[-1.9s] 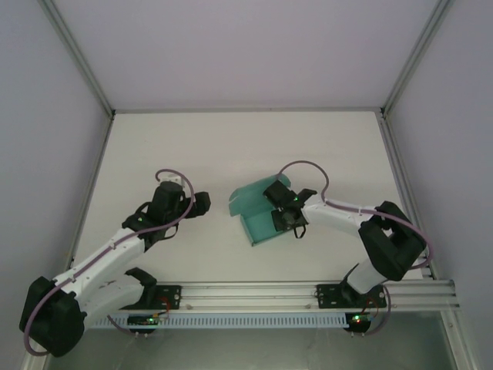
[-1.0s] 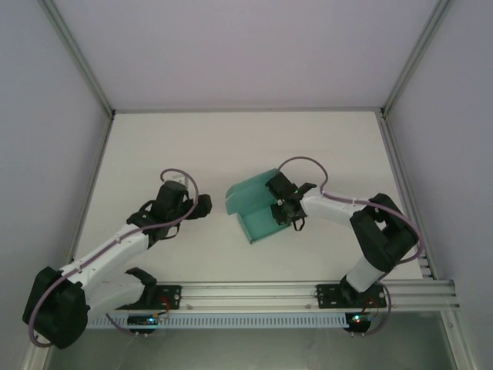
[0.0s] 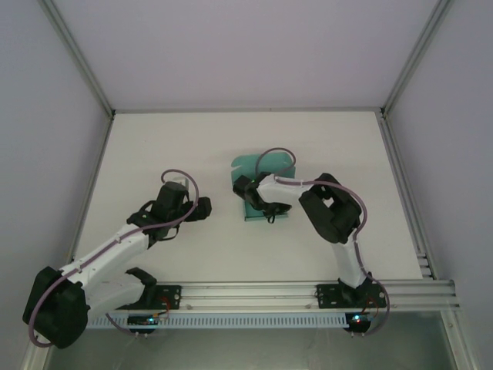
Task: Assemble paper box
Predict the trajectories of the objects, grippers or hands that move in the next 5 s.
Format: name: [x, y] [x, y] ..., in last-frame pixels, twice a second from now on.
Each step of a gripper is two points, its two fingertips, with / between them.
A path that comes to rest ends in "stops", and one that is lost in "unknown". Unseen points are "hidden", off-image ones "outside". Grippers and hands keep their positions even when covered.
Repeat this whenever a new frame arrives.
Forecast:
teal paper box: [264, 188] [260, 192] [258, 193] [258, 193] [258, 194] [259, 193] [262, 186] [263, 180] [260, 179] [258, 181] [251, 193]
robot's left gripper: [178, 203]/[204, 200] [179, 202]/[205, 199] [183, 198]/[209, 196] [210, 167]/[233, 178] [229, 166]/[239, 178] [234, 173]/[237, 177] [236, 171]/[237, 171] [241, 159]/[242, 159] [241, 163]/[241, 163] [242, 163]/[243, 163] [233, 189]/[240, 189]
robot's right gripper: [285, 206]/[286, 206] [274, 209]/[284, 207] [268, 204]/[288, 201] [273, 181]/[296, 167] [275, 179]/[285, 169] [282, 181]/[286, 177] [284, 175]/[285, 175] [281, 165]/[282, 165] [277, 169]/[277, 169] [276, 172]/[276, 172] [272, 186]/[272, 186]

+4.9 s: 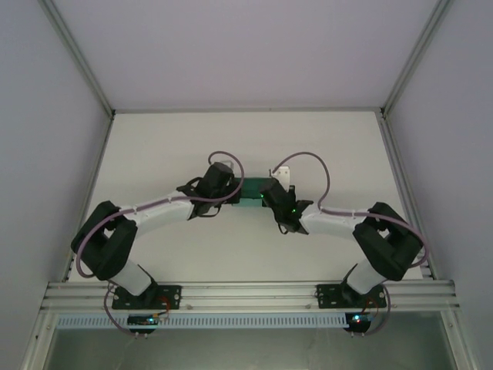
teal paper box: [253, 192] [246, 199] [241, 202] [239, 201] [237, 198] [235, 196] [246, 193] [261, 191] [275, 189] [277, 197] [279, 199]
robot's left gripper: [234, 187]/[238, 187] [216, 188]/[241, 187] [198, 186]/[223, 179] [211, 195]/[227, 190] [220, 195]/[229, 192] [218, 193]/[222, 190] [219, 193]/[222, 190] [215, 187]/[227, 182] [239, 183]/[257, 211] [252, 187]/[263, 212] [257, 191]/[263, 206]
robot's right gripper: [273, 184]/[273, 184] [265, 190]/[266, 190] [259, 199]/[261, 199] [256, 206]/[262, 204] [259, 220]/[284, 208] [262, 194]/[285, 195] [241, 188]/[255, 193] [245, 183]/[251, 187] [288, 181]/[293, 189] [293, 193]/[298, 203] [290, 190]/[294, 201]

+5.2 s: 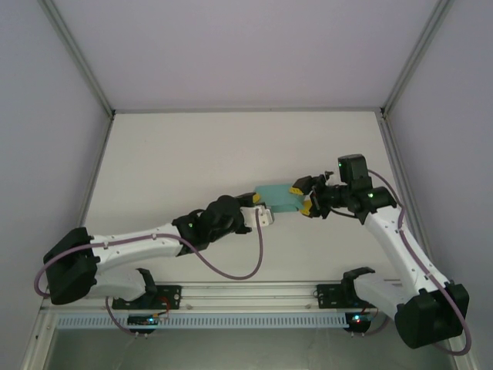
teal paper box: [279, 198] [271, 203] [252, 216] [253, 217] stops
robot's left gripper: [258, 194]/[262, 206] [249, 199]/[252, 211] [231, 216]/[235, 226] [236, 217]/[240, 227] [237, 216]/[241, 226] [239, 215]/[242, 225] [238, 212]/[242, 224] [233, 197]/[246, 221] [221, 205]/[229, 211] [226, 211]/[227, 212] [229, 211]/[229, 211]
robot's right gripper: [290, 189]/[294, 201] [298, 171]/[316, 184] [277, 192]/[302, 183] [273, 203]/[283, 195] [273, 201]/[273, 201] [275, 205]/[275, 205] [275, 207]/[275, 207] stops

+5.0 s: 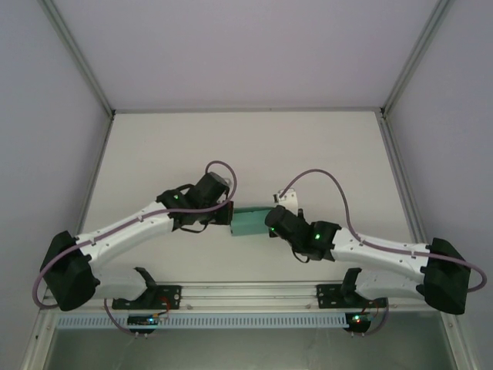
teal paper box: [253, 220] [253, 222] [255, 223] [255, 224] [253, 224] [252, 224] [250, 224] [248, 221] [248, 222] [245, 226] [240, 232]
robot's left gripper: [229, 211]/[229, 211] [230, 215]/[230, 215] [230, 216]/[231, 216] [230, 216]/[230, 216] [220, 221]/[234, 224] [210, 212]/[236, 213] [224, 221]/[235, 217] [226, 218]/[231, 215] [225, 220]/[230, 218] [223, 222]/[227, 221] [212, 219]/[234, 215]
robot's right gripper: [275, 211]/[275, 211] [275, 213]/[275, 213] [269, 220]/[286, 215] [275, 207]/[295, 205] [275, 210]/[296, 209] [273, 211]/[293, 210] [268, 212]/[286, 208] [260, 209]/[269, 208] [263, 212]/[268, 211] [262, 215]/[265, 214] [252, 218]/[274, 207]

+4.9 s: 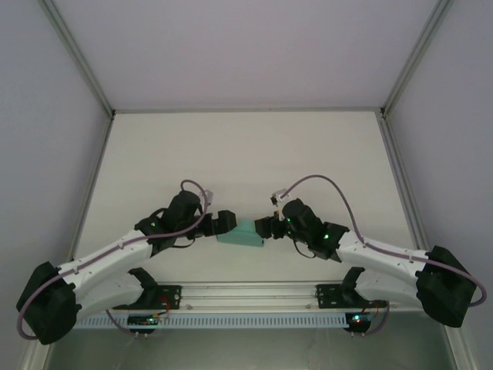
teal paper box: [240, 232] [240, 231] [240, 231] [241, 230] [243, 228] [245, 226] [246, 224] [246, 224] [247, 222] [252, 211] [262, 199]
robot's left gripper: [214, 222]/[235, 218] [199, 220]/[222, 215] [205, 226]/[219, 222] [217, 221]/[218, 221] [219, 220]/[219, 220] [217, 220]/[224, 219] [208, 211]/[230, 209] [204, 207]/[227, 207] [205, 217]/[228, 216] [205, 216]/[227, 214] [185, 209]/[210, 206]
robot's right gripper: [255, 219]/[272, 212] [254, 218]/[274, 208] [256, 228]/[266, 226] [262, 225]/[264, 225] [265, 220]/[266, 220] [266, 215]/[267, 215] [261, 216]/[279, 206] [254, 218]/[271, 197] [250, 231]/[258, 206] [252, 225]/[255, 210] [264, 203]/[271, 190]

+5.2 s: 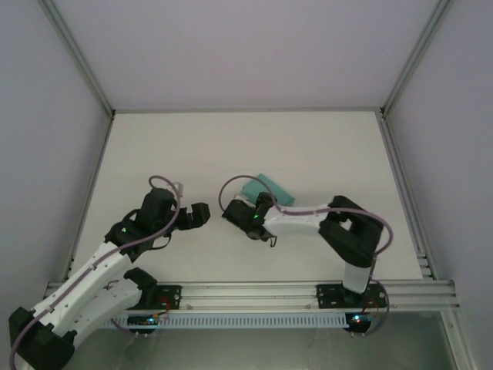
teal paper box: [267, 193] [263, 198] [262, 199] [261, 199] [258, 198] [257, 195] [257, 191] [252, 193] stops
robot's left gripper: [179, 210]/[204, 206] [175, 214]/[200, 208] [209, 208]/[231, 202] [237, 198]/[254, 193] [240, 196]/[254, 192] [243, 192]/[250, 190] [246, 185]/[247, 185] [236, 197]/[250, 194] [234, 211]/[248, 209] [239, 208]/[247, 206] [243, 205]/[244, 205]
robot's right gripper: [259, 211]/[265, 197] [244, 225]/[259, 203] [268, 193]/[291, 187] [264, 196]/[278, 194] [263, 197]/[272, 197] [262, 196]/[269, 196] stops

